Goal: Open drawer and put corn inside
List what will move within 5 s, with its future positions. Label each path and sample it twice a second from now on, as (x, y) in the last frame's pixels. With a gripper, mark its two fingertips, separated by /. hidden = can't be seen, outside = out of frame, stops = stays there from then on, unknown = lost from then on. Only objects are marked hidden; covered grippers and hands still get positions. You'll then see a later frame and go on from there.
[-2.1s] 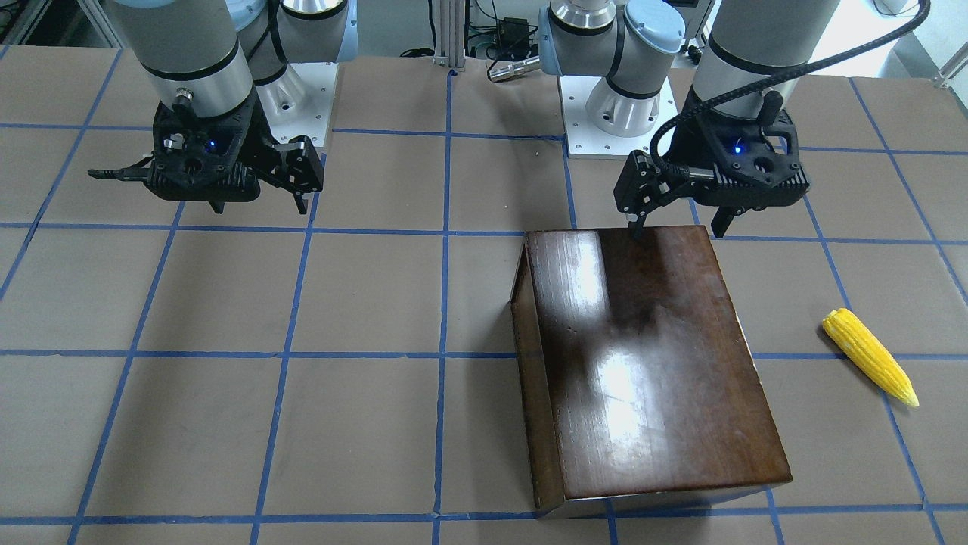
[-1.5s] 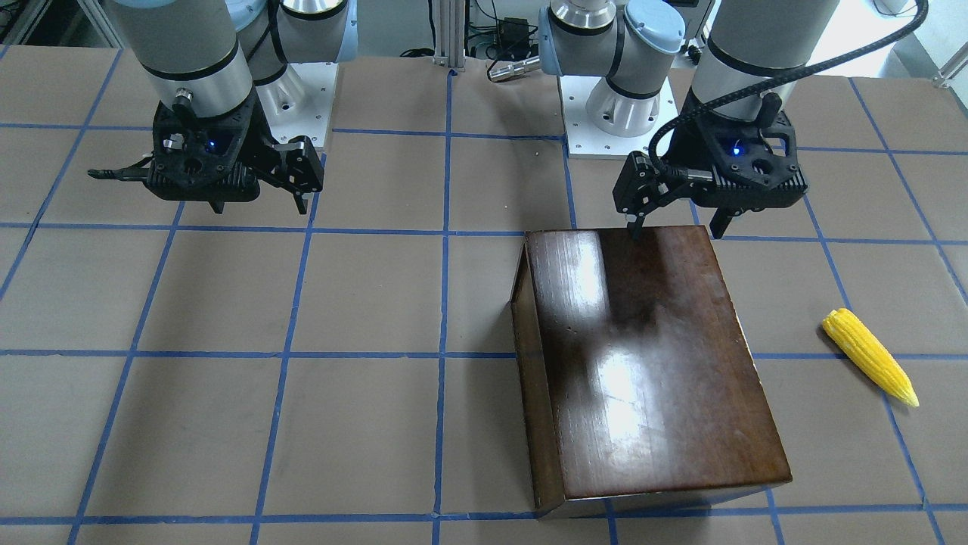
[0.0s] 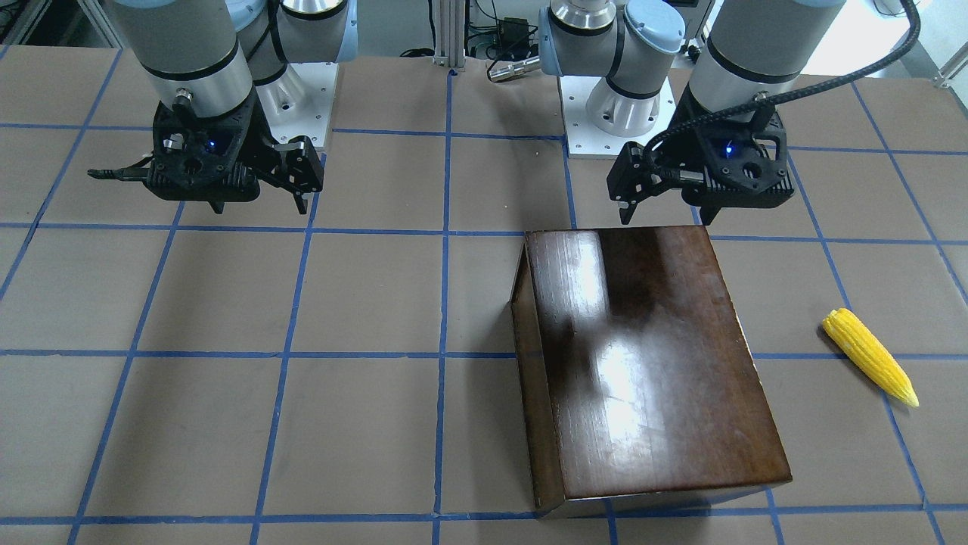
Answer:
robot's left gripper: (698, 221)/(625, 220) (732, 240)/(662, 242) (808, 261)/(741, 261) (820, 291)/(763, 287) (817, 323)/(762, 315) (803, 339)/(752, 330) (796, 344)/(748, 340) (790, 347)/(743, 344) (788, 349)/(741, 347) (784, 352)/(739, 349) (780, 353)/(735, 350)

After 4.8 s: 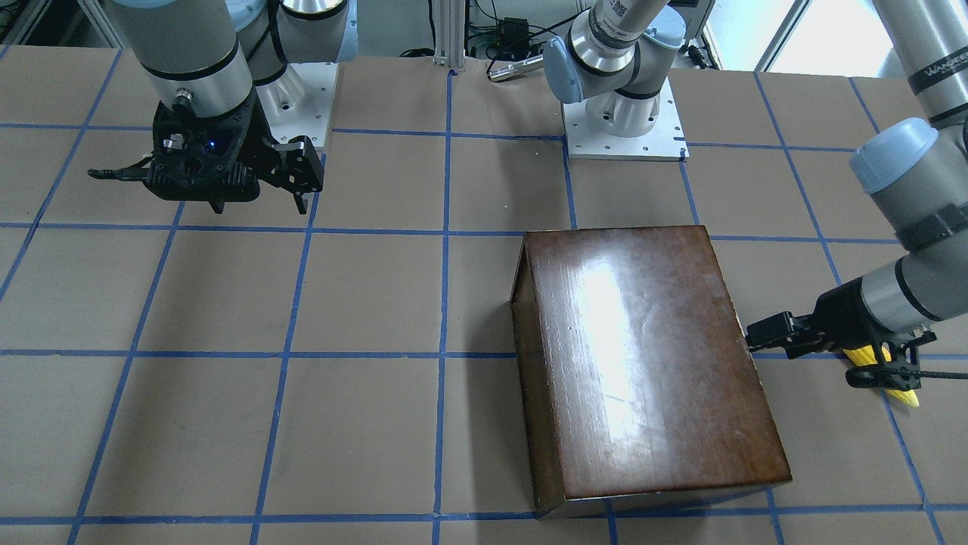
wooden drawer with pale interior: hidden hidden (750, 353) (755, 353) (765, 354) (775, 354) stops
robot's left gripper: (782, 353)/(737, 350) (779, 358)/(735, 355) (789, 362)/(744, 360) (808, 359)/(765, 358) (825, 355)/(783, 354) (838, 351)/(797, 351) (843, 350)/(802, 350) (846, 349)/(805, 349) (881, 345)/(835, 347) (923, 349)/(871, 355) (919, 349)/(872, 355)

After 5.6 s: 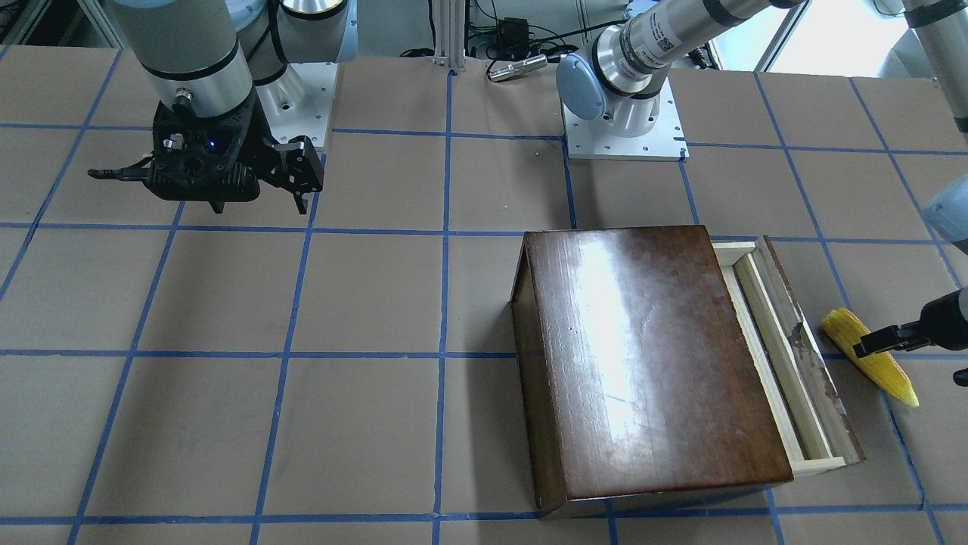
yellow corn cob: (870, 356) (870, 356) (874, 356) (882, 357) (904, 350) (921, 342) (878, 343) (835, 343) (802, 348) (788, 361) (775, 374)
robot's left gripper: (896, 348)/(852, 353) (890, 356)/(850, 361) (876, 360)/(856, 363) (884, 361)/(870, 362) (919, 354)/(903, 356) (921, 343)/(904, 342) (866, 347)/(847, 344) (825, 354)/(807, 352) (804, 349)/(787, 347) (792, 352)/(771, 351) (811, 348)/(753, 345)

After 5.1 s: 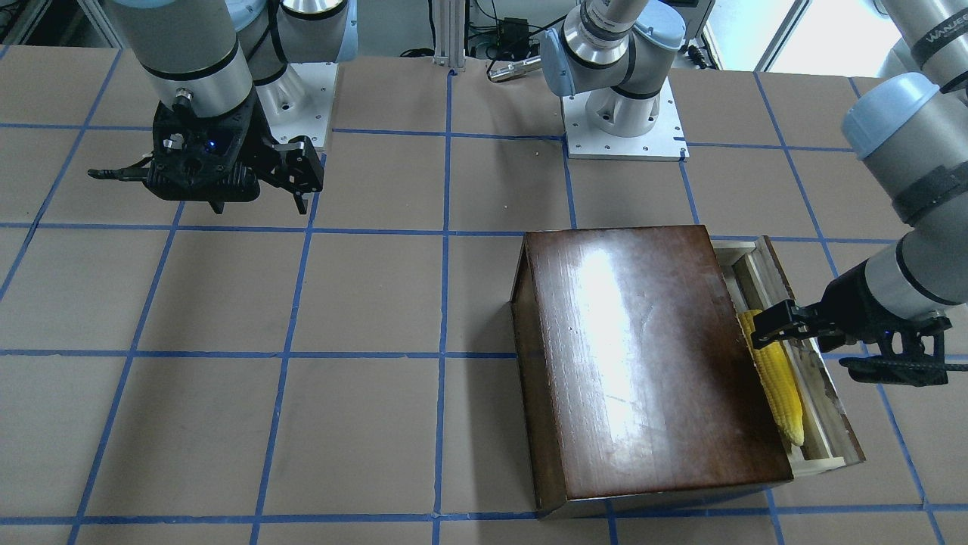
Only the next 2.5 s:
robot's left gripper: (814, 346)/(754, 343) (832, 314)/(765, 310) (788, 257)/(712, 254) (713, 225)/(634, 219) (705, 211)/(627, 204) (709, 208)/(630, 202)

